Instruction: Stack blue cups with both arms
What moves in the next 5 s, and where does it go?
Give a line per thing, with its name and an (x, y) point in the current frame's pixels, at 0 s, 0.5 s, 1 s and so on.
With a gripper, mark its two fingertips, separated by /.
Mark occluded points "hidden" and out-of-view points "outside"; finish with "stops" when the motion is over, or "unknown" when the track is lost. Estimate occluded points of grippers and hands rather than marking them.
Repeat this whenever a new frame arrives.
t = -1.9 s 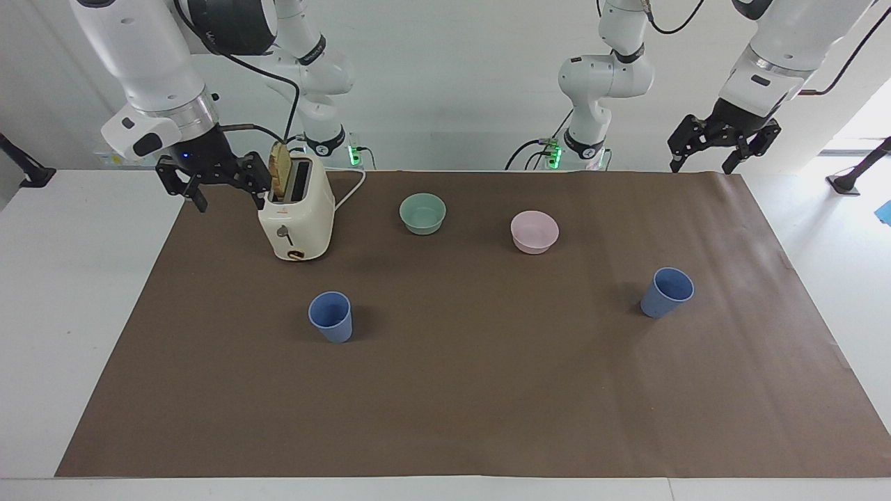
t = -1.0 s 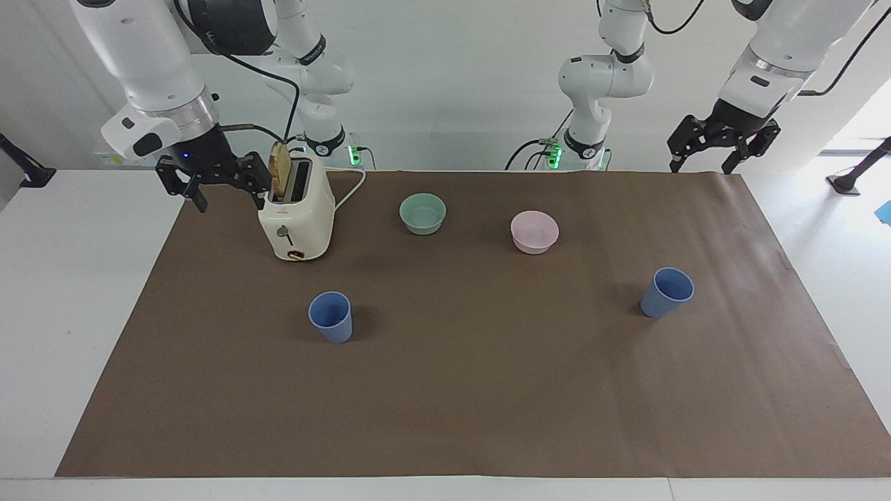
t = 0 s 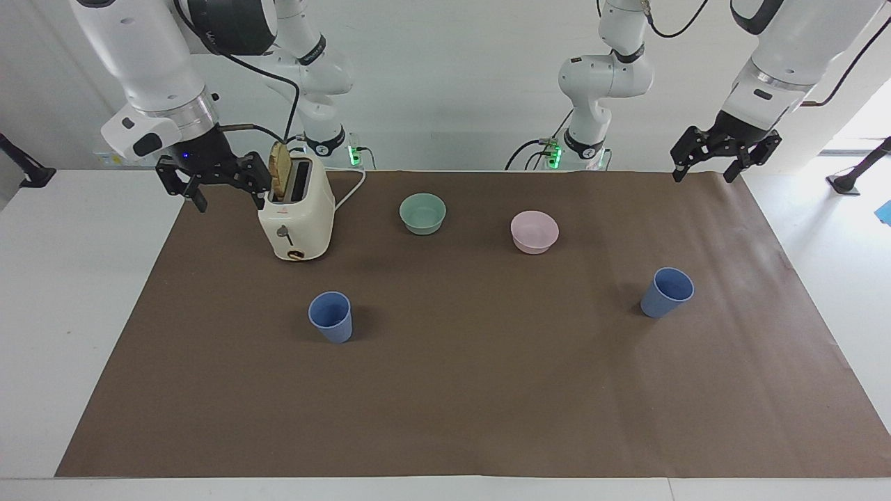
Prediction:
blue cup: (667, 292) (667, 292) (667, 292) (667, 292) (674, 294) (662, 295) (574, 290) (503, 281) (478, 285) stops
robot's left gripper: (679, 178)/(727, 178) (699, 230)/(740, 225) (688, 277)/(725, 271) (674, 286)/(706, 280) (688, 289)/(690, 288) (694, 289)/(696, 288) (583, 281)/(585, 280) (512, 277)/(514, 277) (494, 280)/(496, 279) (486, 284)/(500, 281) (507, 284)/(543, 274)

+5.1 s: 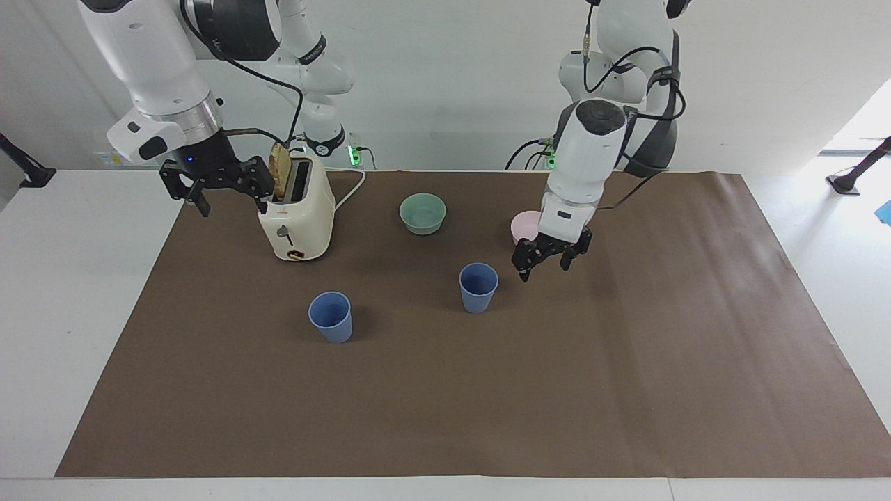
blue cup: (331, 316) (331, 316) (331, 316) (331, 316) (332, 316) (333, 317) (351, 300) (416, 266) (461, 248) (479, 251) (478, 258)
robot's left gripper: (525, 280)/(562, 270) (598, 257)/(638, 248) (650, 239)/(693, 236) (673, 204)/(720, 205) (681, 169)/(731, 171) (681, 165)/(731, 165) (679, 162)/(728, 162) (681, 159)/(730, 159) (689, 159)/(738, 159) stops
robot's right gripper: (209, 212)/(262, 210) (234, 260)/(282, 257) (273, 303)/(317, 298) (283, 314)/(325, 309) (295, 318)/(320, 315) (311, 318)/(314, 318) (331, 299)/(333, 299) (391, 264)/(394, 263) (445, 246)/(448, 245) (456, 250)/(459, 250) (456, 260)/(458, 259)

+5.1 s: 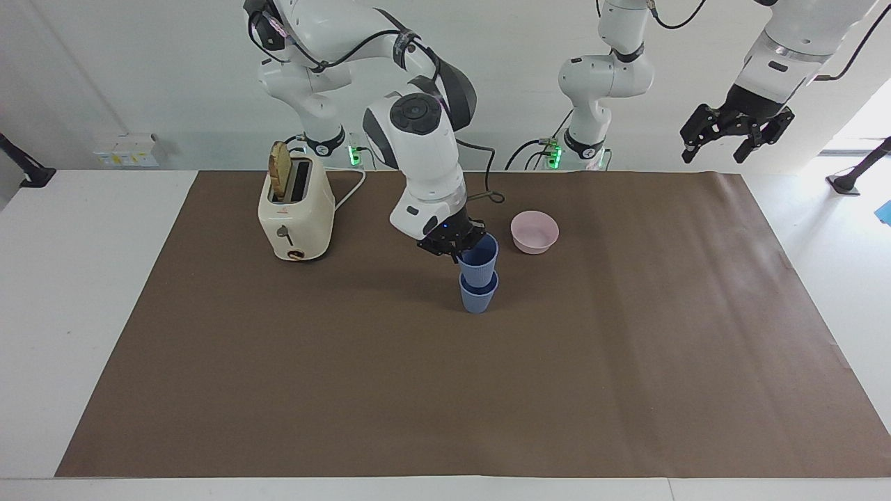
blue cup: (477, 259) (477, 267) (477, 274) (479, 282) stops
robot's right gripper: (455, 261)/(458, 260) (456, 268)/(458, 268) (456, 276)/(459, 275) (449, 277)/(466, 274) (428, 279)/(469, 273) (355, 272)/(402, 268) (253, 236)/(307, 232) (229, 206)/(283, 204) (244, 201)/(297, 199) stops

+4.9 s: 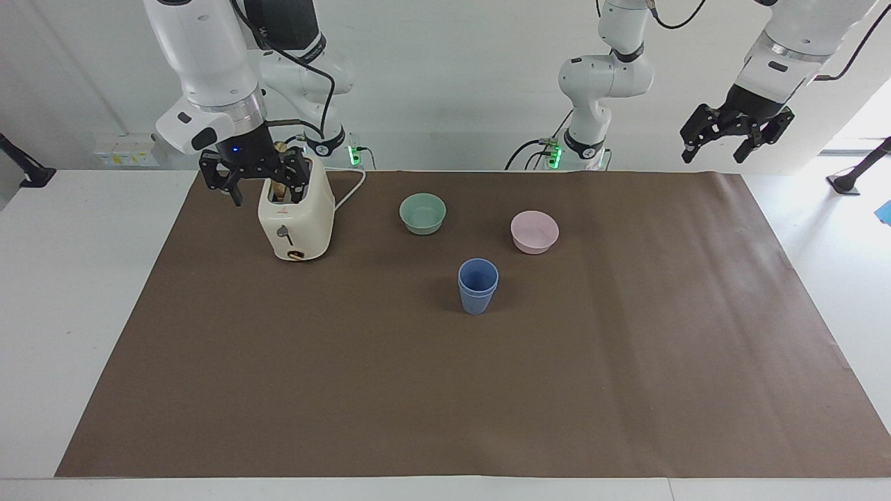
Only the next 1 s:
robot's right gripper: (241, 202)/(294, 200) (228, 202)/(279, 200) (217, 186)/(268, 183)

